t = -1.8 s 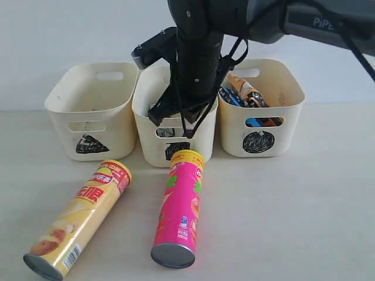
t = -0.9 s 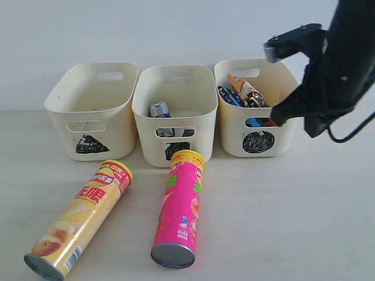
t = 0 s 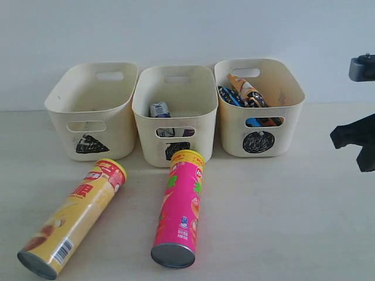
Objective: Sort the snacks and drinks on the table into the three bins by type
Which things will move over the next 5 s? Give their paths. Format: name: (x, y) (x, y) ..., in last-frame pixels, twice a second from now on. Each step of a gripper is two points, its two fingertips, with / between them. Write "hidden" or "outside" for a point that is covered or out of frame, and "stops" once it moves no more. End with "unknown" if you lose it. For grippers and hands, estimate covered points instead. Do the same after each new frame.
robot's right gripper: (360, 166)/(360, 166) (368, 146)/(368, 146) outside outside outside outside outside outside outside stops

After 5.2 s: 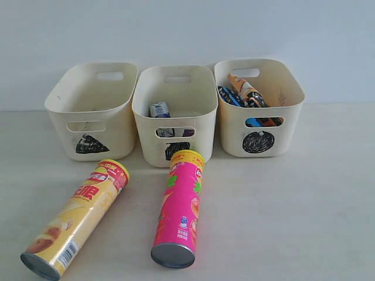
yellow chip can: (77, 218) (77, 218) (77, 218) (77, 218) (77, 218) (77, 218) (70, 197) (67, 150) (70, 71) (83, 50) (93, 75)
robot's left gripper: outside outside outside (53, 164)/(55, 165) (58, 184)/(99, 205) (74, 202)/(111, 222) (81, 209)/(106, 223) (76, 133)/(106, 144) (66, 48)/(98, 54) (78, 46)/(107, 49) (89, 69)/(116, 71)

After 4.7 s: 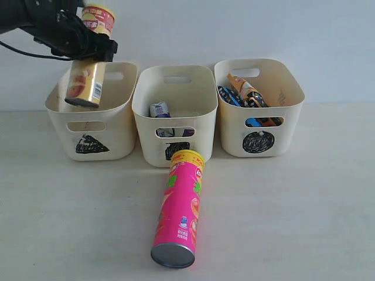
yellow chip can: (90, 56) (95, 88) (101, 119) stops
pink chip can: (179, 208) (179, 208) (179, 208) (179, 208) (179, 208) (179, 208) (179, 208) (179, 208) (179, 208) (179, 208) (182, 201)
robot's left gripper: (84, 55)/(112, 58) (90, 77)/(118, 80) (84, 72)/(119, 78) (85, 65)/(87, 65) (81, 79)/(83, 79) (119, 128)/(121, 129) (145, 161)/(148, 162) (145, 179)/(186, 203) (164, 176)/(214, 197) (166, 194)/(214, 215) (172, 202)/(204, 217)

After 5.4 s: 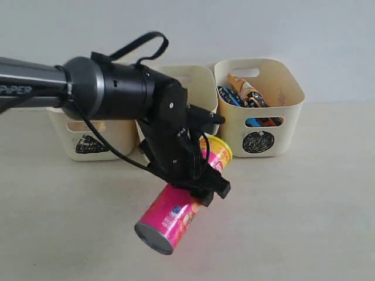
pink chip can: (185, 194) (162, 123) (95, 58) (76, 36) (94, 59) (92, 103) (90, 106) stops
robot's left gripper: (178, 188)/(209, 206) (161, 120)/(195, 139) (82, 51)/(117, 58) (66, 26)/(99, 31) (85, 56)/(113, 62) (74, 66)/(109, 75) (69, 58)/(71, 59) (20, 50)/(22, 51) outside outside outside

